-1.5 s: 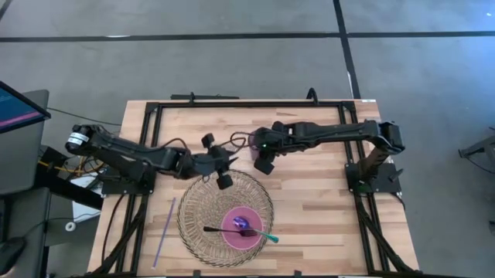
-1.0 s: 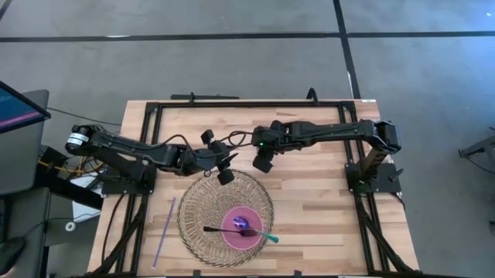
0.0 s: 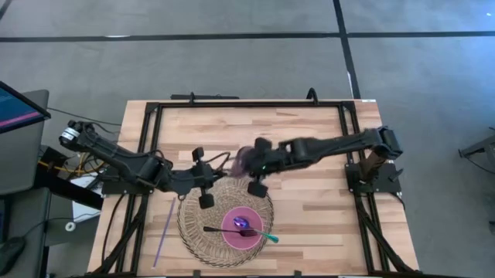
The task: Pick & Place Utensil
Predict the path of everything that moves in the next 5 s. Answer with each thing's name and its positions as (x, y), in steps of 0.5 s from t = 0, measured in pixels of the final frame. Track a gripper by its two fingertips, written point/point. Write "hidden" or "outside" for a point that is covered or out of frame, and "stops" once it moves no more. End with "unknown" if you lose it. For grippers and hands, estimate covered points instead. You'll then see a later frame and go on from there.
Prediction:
purple cup: (243, 161) (234, 170) (225, 178) stops
robot's left gripper: (227, 174)/(227, 174) (221, 176)/(221, 177) (218, 176)/(218, 177) (218, 176)/(219, 176) (218, 178)/(218, 179) (208, 200)/(208, 201) (193, 195)/(194, 200) (178, 188)/(181, 192) (169, 187)/(175, 193) (171, 203)/(177, 207) (172, 200)/(176, 204)
robot's right gripper: (244, 169)/(244, 169) (229, 185)/(229, 185) (227, 191)/(227, 187) (224, 190)/(223, 183) (240, 178)/(240, 170) (265, 181)/(265, 174) (287, 182)/(289, 175) (283, 187)/(284, 181) (282, 192)/(282, 186) (279, 187)/(279, 181) (279, 187)/(279, 180)

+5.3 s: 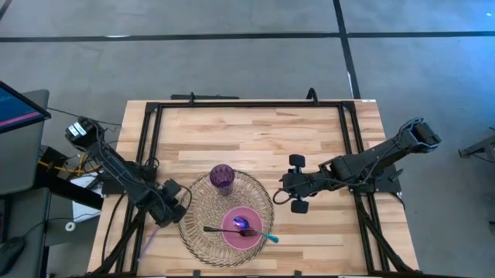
lavender straw: (155, 231) (173, 226) (190, 221) (200, 209) (204, 192) (208, 178) (213, 179) (217, 179) (222, 182) (226, 185) (226, 185)
robot's left gripper: (177, 201)/(178, 202) (190, 196)/(190, 196) (204, 200)/(204, 200) (191, 201)/(191, 201) (184, 211)/(184, 211) (207, 178)/(207, 178) (211, 165)/(211, 166) (219, 167)/(221, 174) (214, 165)/(216, 175) (205, 157)/(209, 165) (184, 153)/(188, 160)

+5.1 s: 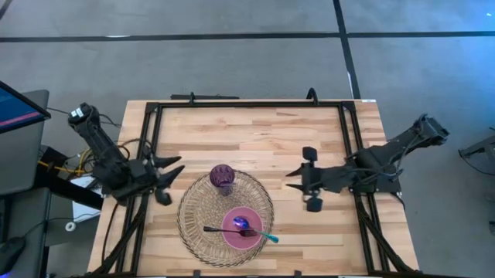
robot's left gripper: (181, 157)/(185, 165) (183, 204)/(180, 214) (179, 175)/(178, 185) (179, 189)/(176, 198) (186, 176)/(185, 185) (177, 189)/(175, 198) (161, 209)/(157, 217) (162, 223)/(155, 229) (178, 207)/(173, 214) (189, 197)/(184, 204) (185, 193)/(180, 200)
robot's right gripper: (286, 184)/(285, 177) (299, 179)/(299, 172) (318, 170)/(317, 163) (329, 165)/(328, 158) (329, 165)/(328, 158) (329, 165)/(328, 159) (330, 174)/(327, 167) (320, 184)/(318, 178) (319, 182)/(317, 175) stops

